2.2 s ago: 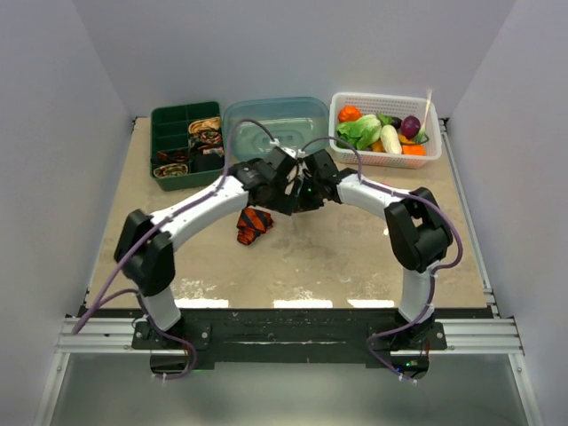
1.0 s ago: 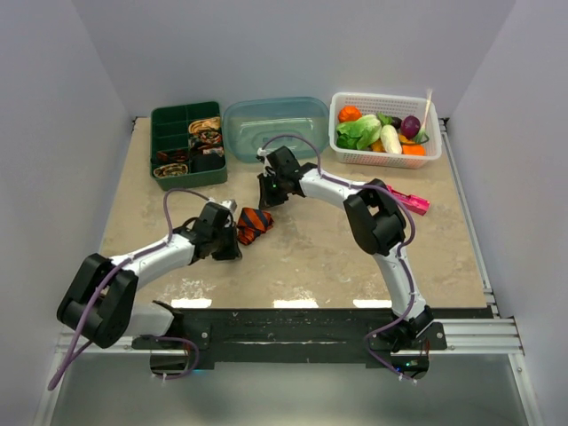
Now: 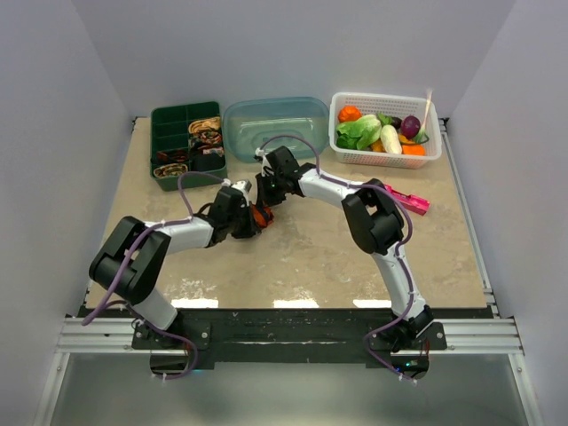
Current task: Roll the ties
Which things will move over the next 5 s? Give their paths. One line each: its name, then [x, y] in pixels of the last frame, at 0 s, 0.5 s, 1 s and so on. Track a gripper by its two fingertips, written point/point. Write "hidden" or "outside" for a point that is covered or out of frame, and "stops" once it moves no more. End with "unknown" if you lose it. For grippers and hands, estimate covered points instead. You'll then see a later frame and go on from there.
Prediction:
orange and navy striped tie: [257, 217] [257, 216] [256, 215] [255, 215] [254, 216] [252, 216] [251, 213] [251, 211] [250, 209] stops
robot's left gripper: [259, 230]/[259, 230] [250, 233]/[256, 233] [229, 232]/[250, 229] [222, 212]/[240, 203] [228, 220]/[244, 210] [238, 216]/[253, 209] [241, 212]/[255, 206] [240, 209]/[255, 202] [241, 207]/[254, 201] [242, 206]/[254, 199] [219, 204]/[236, 193]
robot's right gripper: [257, 209]/[257, 209] [260, 205]/[260, 205] [278, 201]/[287, 201] [265, 202]/[284, 206] [257, 217]/[276, 220] [254, 219]/[268, 222] [257, 218]/[265, 220] [256, 211]/[274, 214] [257, 208]/[268, 210] [255, 205]/[271, 207] [257, 201]/[277, 192]

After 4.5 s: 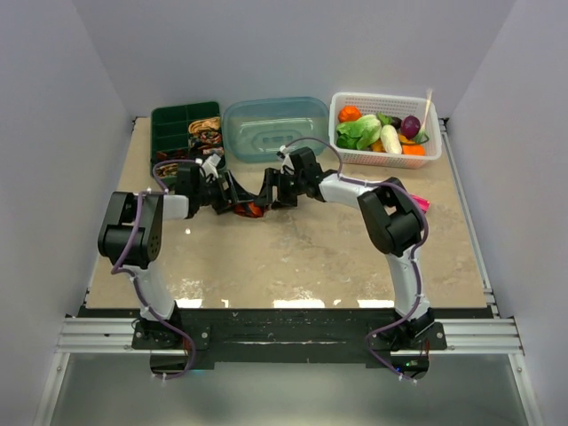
orange and navy striped tie: [250, 207] [251, 205] [252, 205] [253, 206] [253, 206] [253, 206] [252, 206] [251, 206] [252, 207] [254, 203] [253, 187]
green compartment tray: [187, 146] [187, 146] [187, 146] [187, 146] [187, 146] [187, 146] [187, 146] [187, 146] [188, 146] [189, 149] [189, 161]
robot's left gripper: [241, 206]/[253, 198] [217, 204]/[234, 192] [200, 201]/[216, 189] [197, 202]/[213, 189] [197, 202]/[213, 190] [196, 196]/[212, 185] [196, 188]/[210, 177] [187, 157]/[201, 148] [204, 149]/[208, 148] [205, 164]/[205, 164] [208, 185]/[208, 185]
robot's right gripper: [256, 205]/[272, 207] [256, 201]/[275, 191] [240, 215]/[254, 193] [247, 212]/[261, 189] [243, 210]/[256, 187] [248, 220]/[260, 197] [248, 219]/[259, 199] [251, 211]/[257, 202] [252, 216]/[258, 208] [256, 210]/[263, 203] [257, 197]/[264, 190]

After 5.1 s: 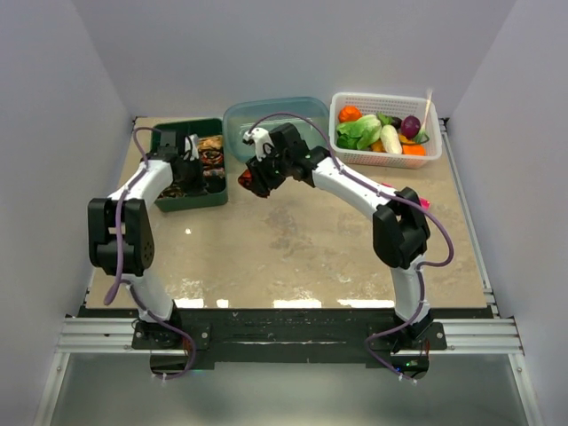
orange and navy striped tie: [253, 182] [241, 160] [231, 167] [228, 168] [208, 179] [195, 191] [186, 203] [183, 209] [184, 212] [186, 215] [188, 217]
green compartment tray: [189, 164] [191, 184] [197, 204] [201, 217] [201, 219] stops
robot's left gripper: [210, 192]/[210, 192] [214, 215]/[214, 215] [220, 239]/[220, 239] [224, 256]/[224, 256] [170, 173]/[186, 166] [131, 168]/[151, 149] [132, 143]/[145, 126] [134, 143]/[147, 126] [132, 147]/[146, 131] [143, 171]/[153, 162] [177, 197]/[177, 197]
robot's right gripper: [253, 189]/[260, 182] [241, 168]/[248, 161] [231, 177]/[238, 170] [228, 175]/[235, 168] [208, 185]/[214, 177] [190, 217]/[195, 208] [183, 215]/[188, 205] [181, 214]/[186, 204] [182, 216]/[186, 206] [188, 223]/[192, 213] [188, 225]/[192, 215]

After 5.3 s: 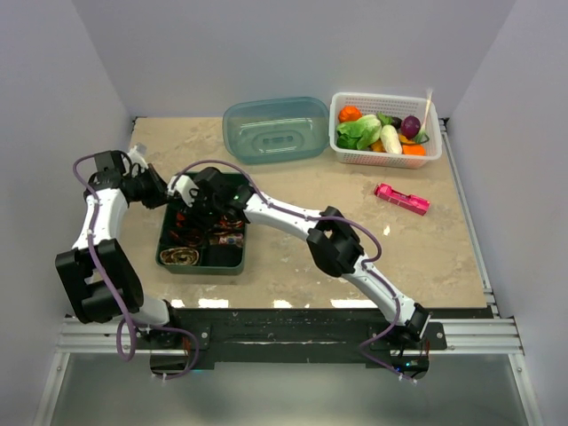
orange and navy striped tie: [189, 219] [194, 225] [196, 231] [197, 233] [197, 233] [197, 233] [197, 233] [197, 233] [199, 212] [200, 193] [200, 191]
green compartment tray: [203, 223] [209, 227] [213, 233] [216, 235] [216, 235] [216, 235] [216, 235] [216, 234] [216, 214] [216, 199] [215, 197]
robot's left gripper: [183, 197]/[183, 197] [189, 200]/[189, 200] [192, 208]/[192, 208] [204, 233]/[204, 233] [204, 238]/[204, 238] [198, 232]/[198, 232] [181, 195]/[199, 185] [177, 192]/[196, 180] [169, 188]/[189, 175] [170, 190]/[189, 176] [184, 195]/[200, 185]
robot's right gripper: [191, 227]/[195, 217] [196, 231]/[200, 222] [200, 240]/[203, 228] [196, 245]/[202, 226] [196, 244]/[207, 218] [211, 219]/[226, 193] [221, 241]/[222, 241] [216, 309]/[216, 309] [225, 280]/[225, 280] [218, 255]/[218, 255] [261, 190]/[261, 190]

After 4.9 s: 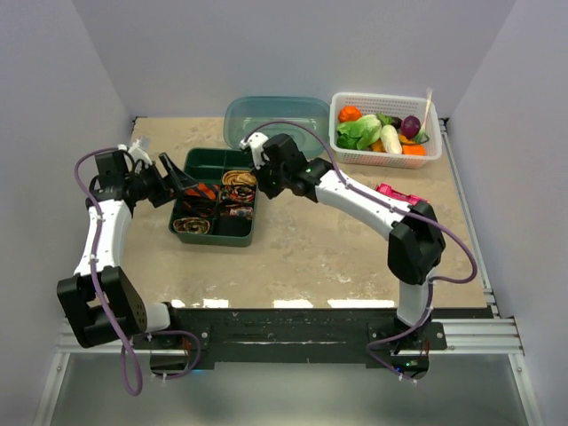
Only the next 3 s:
orange and navy striped tie: [201, 191] [197, 190] [176, 188] [168, 187] [166, 174] [163, 160] [161, 153]
green compartment tray: [216, 197] [213, 197] [192, 194] [185, 194] [184, 176] [180, 164] [177, 156]
robot's left gripper: [182, 194]/[198, 183] [201, 230]/[217, 223] [200, 260]/[214, 250] [195, 254]/[211, 242] [186, 237]/[204, 225] [173, 210]/[192, 194] [158, 160]/[182, 149]
robot's right gripper: [259, 190]/[259, 190] [259, 214]/[259, 214] [237, 208]/[237, 208] [226, 203]/[226, 203] [243, 201]/[243, 201] [258, 207]/[260, 206] [253, 174]/[278, 158]

